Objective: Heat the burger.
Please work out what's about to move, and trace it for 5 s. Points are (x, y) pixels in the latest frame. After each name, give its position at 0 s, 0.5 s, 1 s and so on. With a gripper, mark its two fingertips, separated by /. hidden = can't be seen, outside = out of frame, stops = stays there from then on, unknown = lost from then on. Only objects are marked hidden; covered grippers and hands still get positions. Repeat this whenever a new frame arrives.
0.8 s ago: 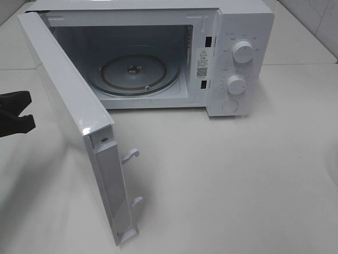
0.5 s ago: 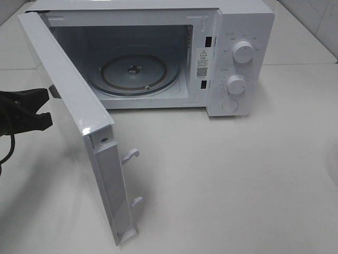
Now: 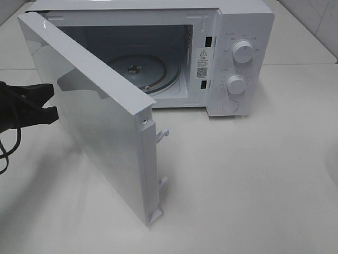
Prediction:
white microwave door: (97, 112) (109, 101) (124, 78) (125, 68) (125, 67) (125, 65) stops
black robot gripper: (53, 89)/(57, 114) (64, 84)/(71, 106) (79, 75)/(88, 95) (98, 70)/(109, 88) (114, 67)/(125, 85) (133, 71)/(147, 90) (167, 76)/(181, 94) (181, 48)/(198, 66) (178, 14)/(197, 31) (156, 36)/(172, 40) (119, 92)/(132, 81)

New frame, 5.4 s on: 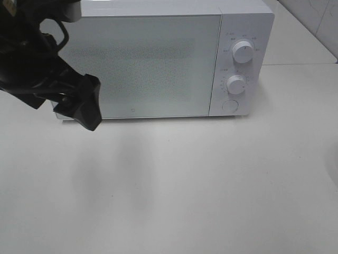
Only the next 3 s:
black robot gripper: (90, 126)/(97, 124) (1, 105)/(7, 101) outside outside outside outside outside

